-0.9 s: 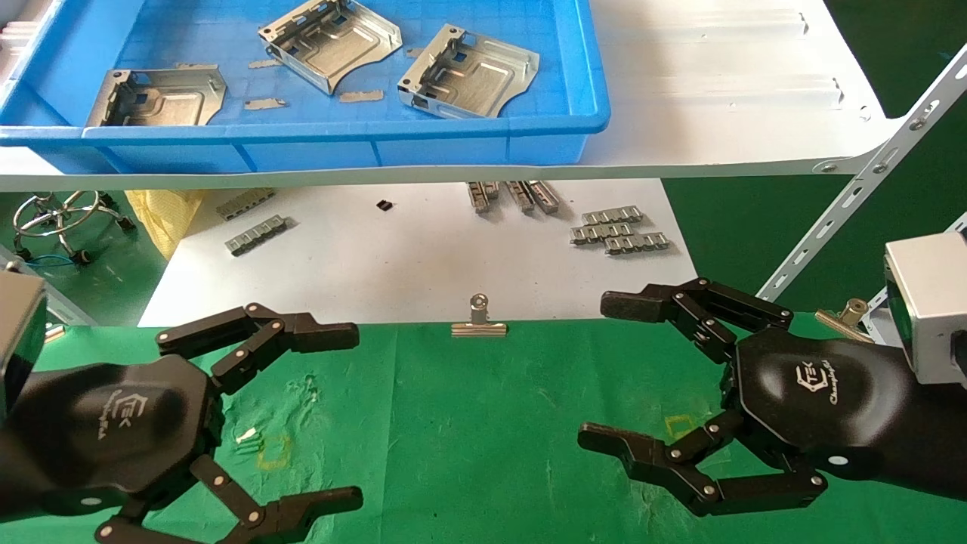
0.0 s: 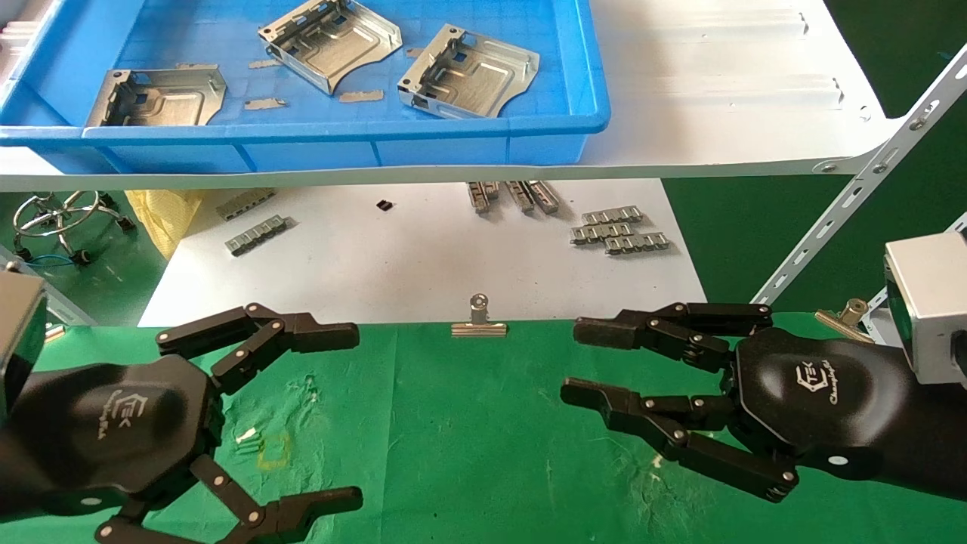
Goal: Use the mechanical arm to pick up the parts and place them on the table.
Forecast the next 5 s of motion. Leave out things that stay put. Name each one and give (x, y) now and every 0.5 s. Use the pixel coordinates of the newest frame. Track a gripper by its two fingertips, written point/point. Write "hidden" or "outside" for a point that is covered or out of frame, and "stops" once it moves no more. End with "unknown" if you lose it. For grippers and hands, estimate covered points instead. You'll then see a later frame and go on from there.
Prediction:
silver stamped metal bracket: (331, 41) (331, 41) (331, 41) (331, 41) (331, 41) (336, 32) (354, 20) (358, 77) (326, 212) (302, 310) (278, 408)
robot's left gripper: (358, 470)/(354, 335) (380, 229)/(354, 131) (356, 10)/outside (339, 23)/outside (336, 15)/outside (321, 6)/outside outside (354, 8)/outside (290, 247)/(288, 234) (262, 401)/(263, 390) (272, 408)/(273, 397)
robot's right gripper: (572, 392)/(580, 321) (568, 365)/(571, 342) (568, 357)/(569, 350) (568, 357)/(569, 350) (568, 357)/(569, 350) (568, 369)/(572, 339) (575, 402)/(585, 314) (586, 425)/(598, 301) stops

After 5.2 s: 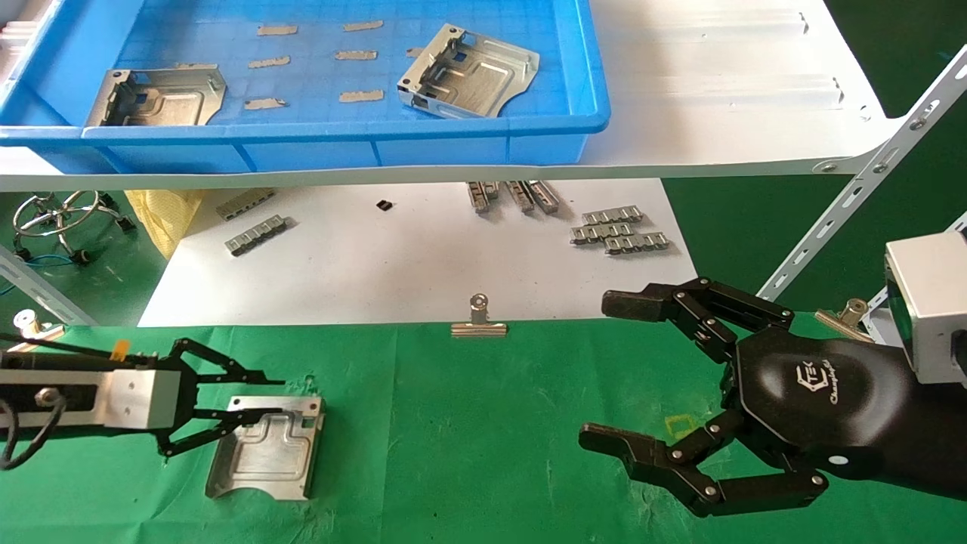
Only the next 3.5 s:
robot's left gripper: (279, 402)/(280, 388) (292, 378)/(287, 344) (294, 387)/(282, 325) (315, 389)/(300, 311) (334, 395)/(320, 307) (347, 423)/(337, 316) (357, 481)/(354, 345) (357, 486)/(354, 348)

